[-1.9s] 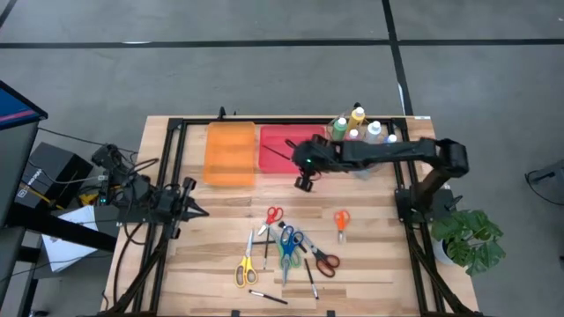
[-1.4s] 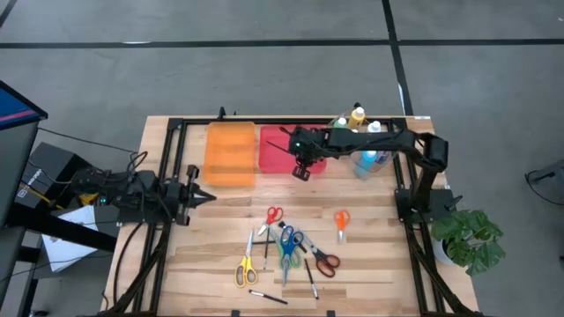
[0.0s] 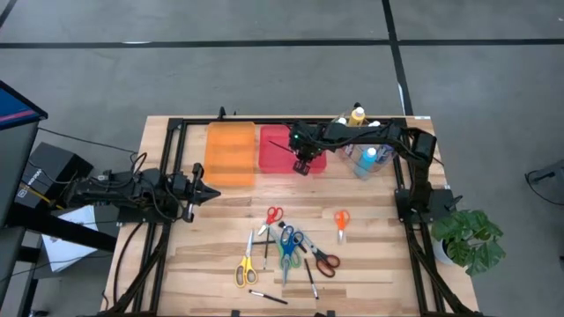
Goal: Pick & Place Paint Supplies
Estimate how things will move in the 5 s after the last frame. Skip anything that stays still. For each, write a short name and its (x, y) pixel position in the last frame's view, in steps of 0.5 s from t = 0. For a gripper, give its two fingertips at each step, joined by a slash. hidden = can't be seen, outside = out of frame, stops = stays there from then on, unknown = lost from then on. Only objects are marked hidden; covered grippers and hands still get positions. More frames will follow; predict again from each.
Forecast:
thin black paintbrush: (285, 149) (283, 155) (282, 161) stops
robot's right gripper: (300, 155)/(300, 155) (298, 157)/(300, 152) (299, 162)/(301, 155) (312, 183)/(315, 175) (327, 200)/(329, 191) (335, 225)/(335, 216) (329, 240)/(329, 231) (327, 241)/(327, 232) (328, 240)/(329, 226) (325, 234)/(329, 221) (325, 236)/(329, 223)

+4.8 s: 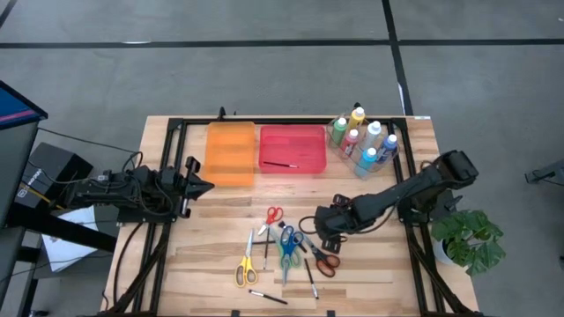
robot's right gripper: (324, 232)/(327, 220) (327, 237)/(330, 225) (341, 227)/(347, 215) (348, 216)/(355, 208) (349, 216)/(355, 209) (349, 213)/(351, 211) (350, 213)/(350, 212) (346, 212)/(346, 212) (340, 209)/(340, 209) (339, 209)/(341, 207) (339, 216)/(346, 209)

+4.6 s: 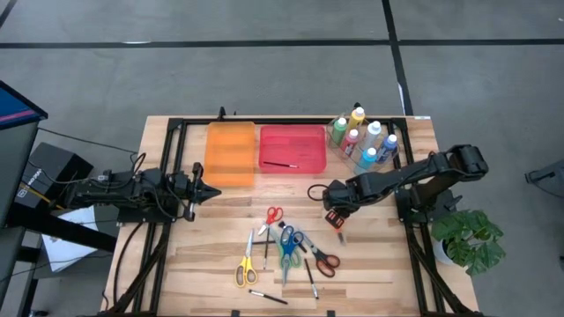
robot's right gripper: (339, 210)/(342, 206) (336, 218)/(343, 211) (341, 216)/(346, 212) (348, 215)/(352, 212) (357, 213)/(359, 211) (356, 212)/(356, 212) (347, 206)/(347, 206) (349, 215)/(355, 209) (348, 216)/(356, 210) (337, 223)/(342, 215) (339, 221)/(341, 217)

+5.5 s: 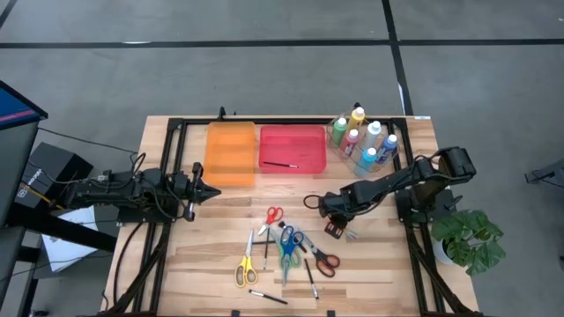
small orange scissors: (339, 226) (336, 225) (324, 221) (317, 218) (293, 201) (261, 177) (240, 158) stops
robot's right gripper: (338, 222)/(341, 218) (333, 220)/(335, 215) (322, 212)/(322, 212) (319, 209)/(319, 209) (291, 194)/(291, 194) (262, 161)/(262, 161) (236, 143)/(236, 143) (233, 145)/(233, 145) (238, 147)/(238, 147) (239, 147)/(240, 145) (241, 145)/(244, 137)

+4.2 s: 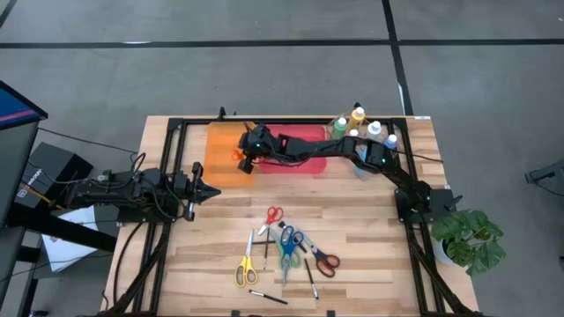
black and red scissors: (322, 257) (322, 257) (322, 257) (322, 257) (322, 257) (322, 257) (322, 257) (321, 253) (321, 251) (327, 246) (328, 238)
robot's right gripper: (239, 146)/(239, 146) (239, 148)/(240, 145) (253, 158)/(255, 146) (279, 221)/(278, 210) (308, 249)/(312, 239) (333, 265)/(338, 253) (333, 261)/(337, 249) (336, 260)/(339, 251) (340, 254)/(340, 253) (345, 246)/(345, 245) (346, 228)/(346, 227)

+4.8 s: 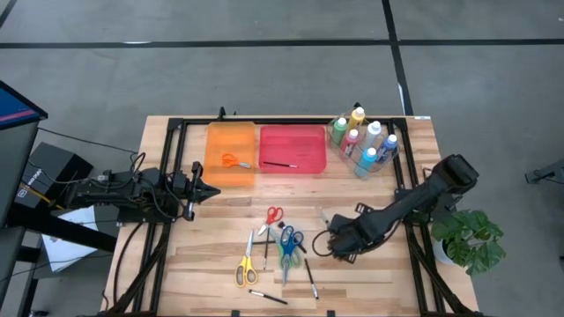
black and red scissors: (336, 238) (315, 239) (295, 240) (275, 240) (262, 230) (238, 167) (227, 150) (227, 150) (231, 153) (238, 158) (238, 158)
robot's right gripper: (349, 232)/(349, 232) (339, 222)/(339, 222) (311, 227)/(311, 226) (278, 236)/(278, 235) (262, 225)/(261, 224) (246, 170)/(247, 170) (238, 149)/(239, 149) (240, 155)/(241, 154) (245, 157)/(246, 155) (243, 156)/(246, 152) (261, 153)/(266, 142)

